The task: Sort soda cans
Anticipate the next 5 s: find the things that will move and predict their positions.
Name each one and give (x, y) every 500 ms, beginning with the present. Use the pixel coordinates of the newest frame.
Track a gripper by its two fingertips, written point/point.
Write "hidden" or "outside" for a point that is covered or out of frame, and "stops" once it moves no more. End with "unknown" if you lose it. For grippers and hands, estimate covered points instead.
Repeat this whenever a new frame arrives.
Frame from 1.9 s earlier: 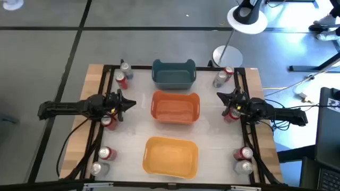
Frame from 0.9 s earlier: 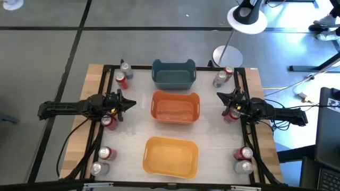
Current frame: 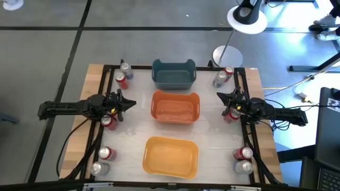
robot's left gripper: (136, 103)/(136, 104) (127, 87)/(127, 88) (120, 60)/(121, 61) (124, 40)/(125, 40) (122, 40)/(125, 41) (119, 54)/(127, 57) (120, 61)/(128, 63) (123, 65)/(130, 67) stops
robot's right gripper: (217, 93)/(217, 93) (219, 90)/(219, 90) (225, 83)/(225, 83) (225, 83)/(225, 83) (224, 84)/(224, 84) stops

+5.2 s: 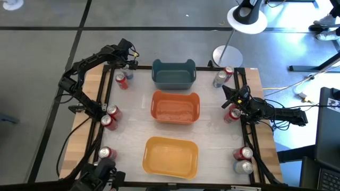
silver soda can: (126, 71) (126, 71) (127, 71) (130, 74) (140, 70) (152, 63) (161, 62) (163, 71) stops
robot's left gripper: (122, 66)/(131, 68) (122, 66)/(131, 68) (124, 67)/(133, 70) (125, 69)/(134, 71) (131, 57)/(140, 60) (148, 47)/(156, 51) (160, 58)/(167, 63) (161, 64)/(168, 69) (161, 64)/(169, 69) (162, 58)/(170, 64) (160, 55)/(167, 63)
robot's right gripper: (223, 86)/(223, 86) (223, 86)/(223, 86) (222, 86)/(222, 86) (222, 86)/(222, 86) (222, 86)/(222, 86) (222, 86)/(222, 86) (222, 86)/(222, 86) (223, 86)/(223, 86) (223, 86)/(223, 86) (222, 86)/(222, 86) (230, 79)/(230, 79)

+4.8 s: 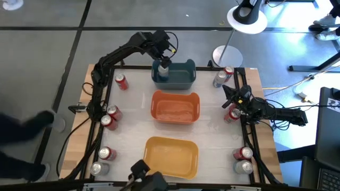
robot's left gripper: (160, 55)/(167, 62) (158, 58)/(165, 67) (157, 61)/(164, 69) (158, 63)/(165, 72) (158, 65)/(165, 74) stops
robot's right gripper: (223, 85)/(223, 85) (234, 74)/(238, 70) (224, 62)/(232, 55) (220, 75)/(223, 67) (218, 73)/(222, 66) (219, 77)/(223, 66) (218, 79)/(222, 69) (220, 80)/(224, 68) (218, 83)/(222, 72) (216, 87)/(221, 77) (217, 89)/(222, 80)

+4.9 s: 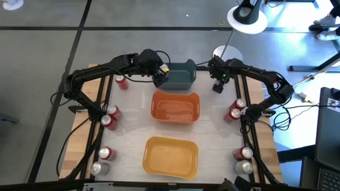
silver soda can: (219, 81) (217, 77) (202, 70) (190, 72) (187, 76) stops
robot's right gripper: (217, 89)/(222, 79) (217, 84)/(221, 77) (205, 69)/(209, 61) (187, 73)/(190, 65) (188, 80)/(191, 72) (188, 82)/(191, 73) (187, 83)/(190, 74) (185, 82)/(188, 73) (185, 82)/(189, 72) (186, 79)/(190, 68) (197, 77)/(201, 65)

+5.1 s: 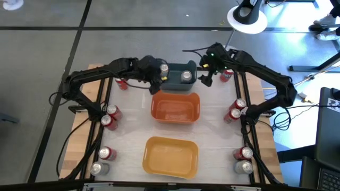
robot's left gripper: (156, 74)/(161, 85) (148, 96)/(153, 107) (145, 107)/(152, 117) (125, 134)/(133, 143) (103, 154)/(112, 164) (96, 162)/(104, 173) (95, 164)/(102, 175) (95, 169)/(101, 179) (101, 172)/(107, 182) (123, 146)/(129, 155) (154, 133)/(157, 144)
robot's right gripper: (198, 78)/(202, 67) (201, 83)/(205, 71) (201, 83)/(204, 71) (201, 84)/(205, 73) (202, 85)/(207, 74) (201, 84)/(206, 74) (201, 84)/(206, 73) (200, 83)/(205, 73) (200, 84)/(205, 73) (200, 84)/(204, 73) (198, 83)/(201, 72)

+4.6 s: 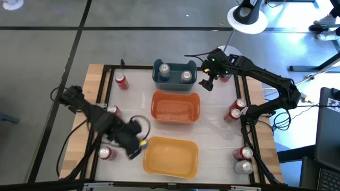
yellow plastic tray: (171, 158) (171, 155) (171, 152) (167, 150) stops
robot's left gripper: (131, 137)/(137, 147) (153, 134)/(156, 144) (155, 130)/(157, 141) (153, 132)/(154, 143) (154, 130)/(156, 143) (150, 119)/(151, 133) (153, 101)/(154, 116) (159, 95)/(159, 110) (162, 95)/(163, 110) (164, 96)/(165, 111) (165, 98)/(165, 113)
robot's right gripper: (199, 83)/(203, 72) (198, 83)/(201, 72) (198, 84)/(201, 72) (198, 86)/(202, 75) (198, 86)/(201, 75) (202, 89)/(206, 78) (217, 108)/(223, 97) (227, 132)/(236, 122) (231, 163)/(239, 152) (232, 178)/(243, 169) (243, 172)/(256, 165)

